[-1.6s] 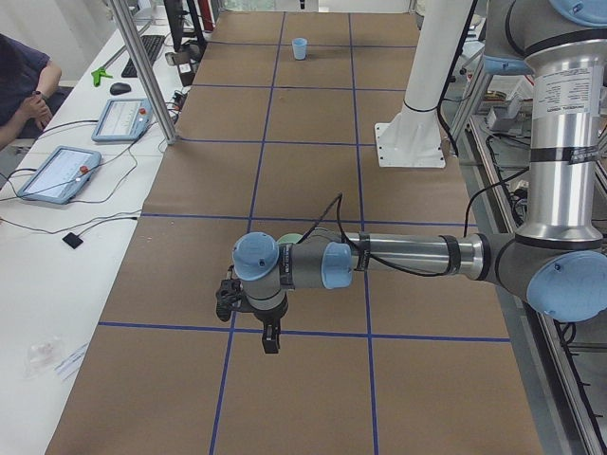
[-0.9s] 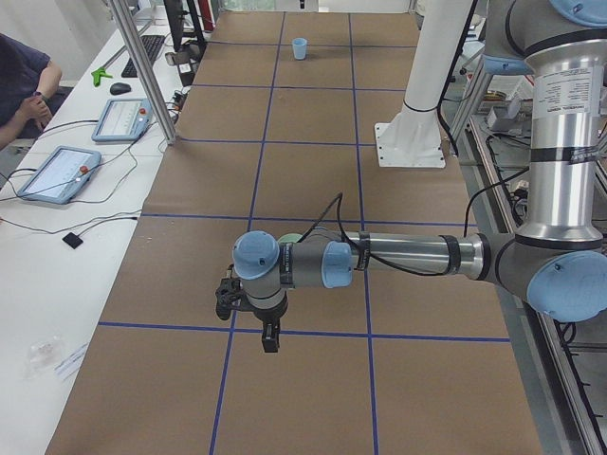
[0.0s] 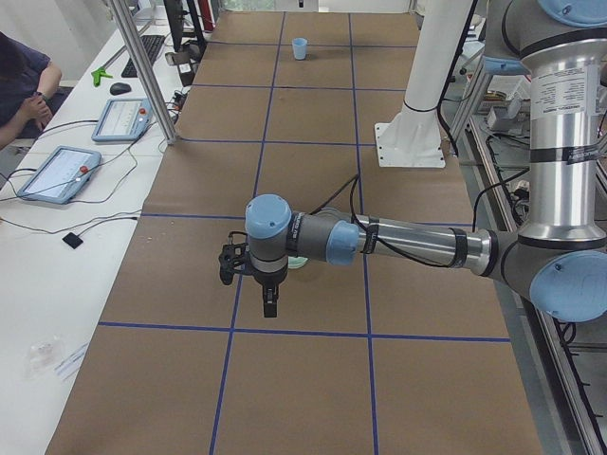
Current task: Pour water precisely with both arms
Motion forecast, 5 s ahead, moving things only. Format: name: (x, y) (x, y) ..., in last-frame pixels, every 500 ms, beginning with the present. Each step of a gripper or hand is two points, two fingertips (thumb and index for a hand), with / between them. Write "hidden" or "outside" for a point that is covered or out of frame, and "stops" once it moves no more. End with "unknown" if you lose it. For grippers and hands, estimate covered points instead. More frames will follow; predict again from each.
pale green bowl: (292, 251) (292, 251) (292, 251) (292, 251) (292, 251) (292, 251) (292, 251) (292, 248) (291, 238) (284, 205) (279, 166)
robot's left gripper: (270, 312)/(272, 280) (281, 297)/(279, 268) (293, 283)/(293, 257) (293, 277)/(294, 252) (287, 279)/(289, 254) (289, 278)/(291, 254) (291, 273)/(292, 259) (292, 267)/(293, 263) (294, 255)/(294, 254) (287, 218)/(287, 218) (282, 170)/(282, 170)

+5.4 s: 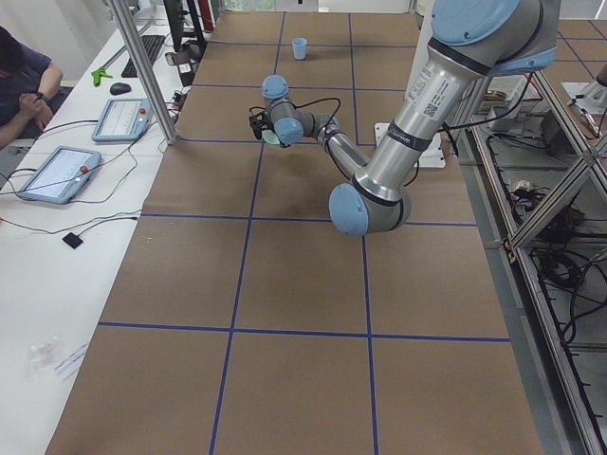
robot's left gripper: (284, 147)/(284, 146) (285, 142)/(285, 142) (286, 144)/(286, 144) (287, 146)/(283, 136) (284, 146)/(277, 129) (286, 151)/(279, 133) (287, 153)/(280, 135) (287, 154)/(280, 137) (288, 157)/(281, 139) stops
robot's right gripper: (303, 4)/outside (303, 4)/outside (302, 4)/outside (302, 3)/outside (303, 7)/outside (307, 27)/(314, 17) (311, 41)/(320, 30) (309, 40)/(318, 29) (310, 46)/(319, 35) (306, 48)/(316, 37) (302, 52)/(311, 41)

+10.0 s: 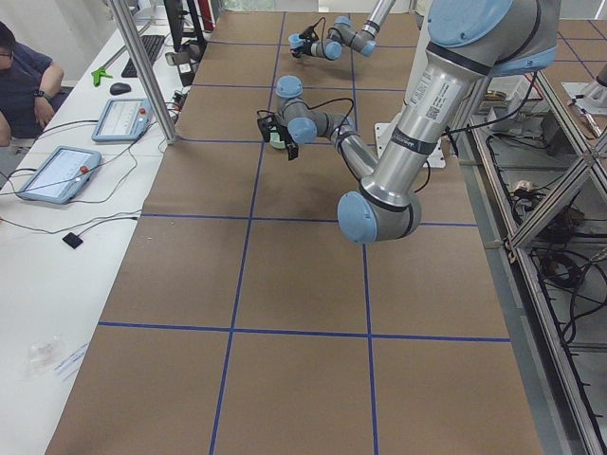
light blue cup: (296, 45) (286, 35) (276, 26) (272, 30) (272, 45) (281, 57) (291, 70) (301, 83) (299, 88) (296, 93) (294, 96)
hand on the left: outside outside outside outside outside outside outside (4, 87)/(1, 82) (8, 87)/(2, 79) (11, 86)/(4, 76) (20, 90)/(16, 85)
hand on the right: (36, 118)/(43, 127) (36, 117)/(43, 127) (36, 117)/(43, 126) (36, 116)/(42, 125) (35, 116)/(42, 124) (25, 86)/(29, 90) (15, 54)/(15, 54) (4, 22)/(0, 17) (8, 32)/(10, 33) (13, 45)/(20, 51) (20, 72)/(27, 81)
robot's left gripper: (291, 160)/(283, 143) (291, 160)/(283, 142) (287, 158)/(280, 140) (283, 166)/(280, 147) (280, 176)/(278, 158) (279, 179)/(277, 160) (278, 181)/(275, 162) (278, 183)/(275, 164) stops
robot's right gripper: (293, 49)/(302, 42) (286, 38)/(294, 29) (274, 31)/(281, 20) (270, 36)/(274, 25) (273, 57)/(275, 47) (286, 78)/(285, 69) (300, 90)/(296, 82) (306, 98)/(300, 90) (299, 104)/(293, 96) (297, 110)/(291, 102) (297, 114)/(290, 105)

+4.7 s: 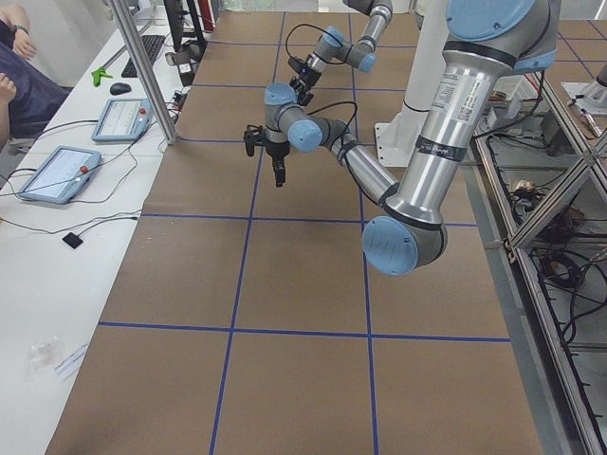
hand on the left: (13, 86)/(5, 75) (26, 93)/(26, 94) (33, 97)/(39, 106) (32, 97)/(38, 106) (32, 97)/(38, 106) (32, 97)/(38, 106) (32, 98)/(38, 106) (18, 91)/(18, 89) (6, 85)/(2, 76) stops
hand on the right: (15, 50)/(25, 59) (23, 92)/(30, 100) (28, 118)/(33, 126) (28, 118)/(33, 127) stops
robot's right gripper: (296, 112)/(290, 103) (298, 115)/(290, 106) (299, 120)/(291, 110) (300, 124)/(292, 115) (299, 125)/(291, 116) (300, 124)/(292, 115) stops

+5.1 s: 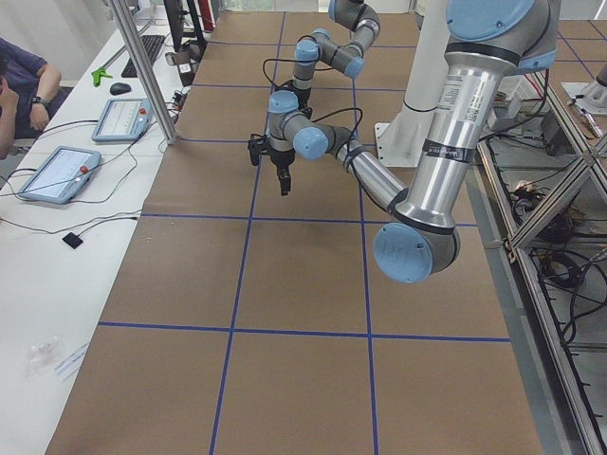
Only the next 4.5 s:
light blue cup: hidden hidden hidden hidden (289, 60) (291, 34) (292, 26) (294, 30) (297, 36) (299, 43)
hand on the left: (7, 87)/(2, 78) (6, 87)/(1, 78) (6, 87)/(1, 78) (6, 88)/(2, 80) (7, 89)/(2, 81) outside outside (33, 98)/(38, 107) stops
robot's right gripper: (305, 124)/(296, 115) (304, 123)/(295, 113) (299, 119)/(290, 110) (295, 100)/(288, 93) (296, 69)/(292, 61) (294, 41)/(294, 33) (291, 33)/(294, 27) (293, 40)/(297, 33) (297, 47)/(300, 39) (299, 51)/(303, 43)

